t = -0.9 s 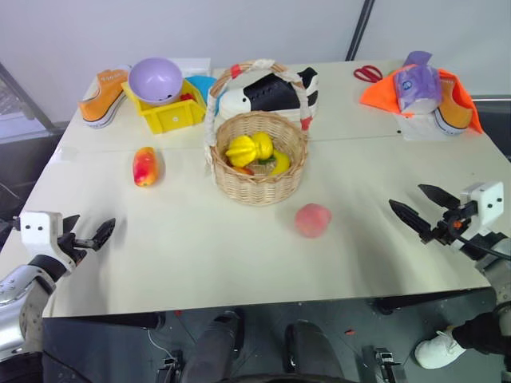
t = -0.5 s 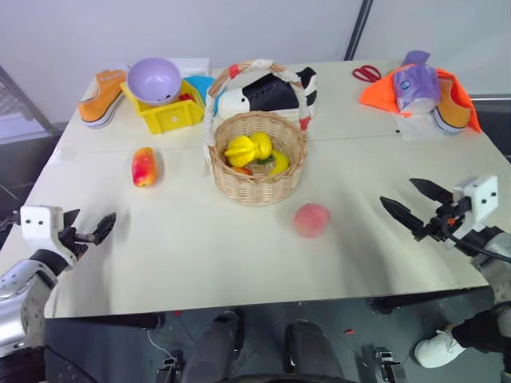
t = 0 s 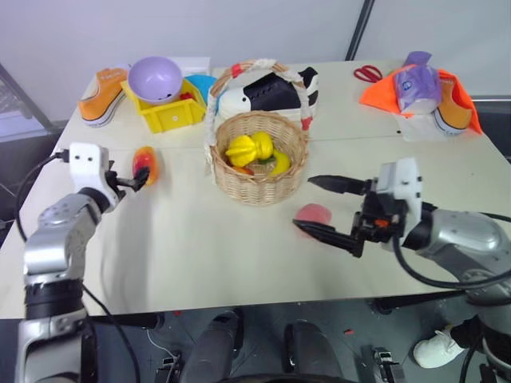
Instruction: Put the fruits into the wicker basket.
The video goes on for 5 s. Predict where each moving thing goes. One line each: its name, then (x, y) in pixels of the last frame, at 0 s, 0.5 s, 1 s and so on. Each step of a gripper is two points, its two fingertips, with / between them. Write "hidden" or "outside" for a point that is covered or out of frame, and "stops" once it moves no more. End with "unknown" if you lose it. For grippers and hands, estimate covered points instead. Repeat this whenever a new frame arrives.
red and yellow mango: (145, 167) (145, 167) (132, 156) (211, 146) (257, 158) (260, 164) (258, 164) (254, 164) (255, 164) (255, 164) (266, 150)
pink peach: (312, 220) (312, 220) (312, 220) (312, 220) (312, 220) (308, 211) (301, 195) (285, 156) (278, 146) (277, 144) (294, 137)
wicker basket: (257, 144) (257, 144) (257, 144) (257, 144) (257, 144) (257, 144) (257, 144) (257, 144) (257, 144) (254, 144) (268, 124)
left gripper: (148, 167)/(114, 160) (159, 170)/(127, 163) (145, 164)/(117, 158) (221, 163)/(198, 143) (258, 159)/(236, 132) (256, 184)/(237, 151) (242, 207)/(227, 173) (225, 208)/(208, 175) (226, 196)/(206, 165) (231, 185)/(209, 156) (236, 185)/(214, 155)
right gripper: (292, 220)/(307, 180) (277, 232)/(292, 191) (271, 238)/(288, 195) (285, 210)/(306, 174) (294, 206)/(316, 175) (292, 209)/(314, 182) (286, 205)/(307, 177) (270, 171)/(294, 143) (265, 162)/(291, 129) (275, 128)/(301, 111) (314, 103)/(326, 100)

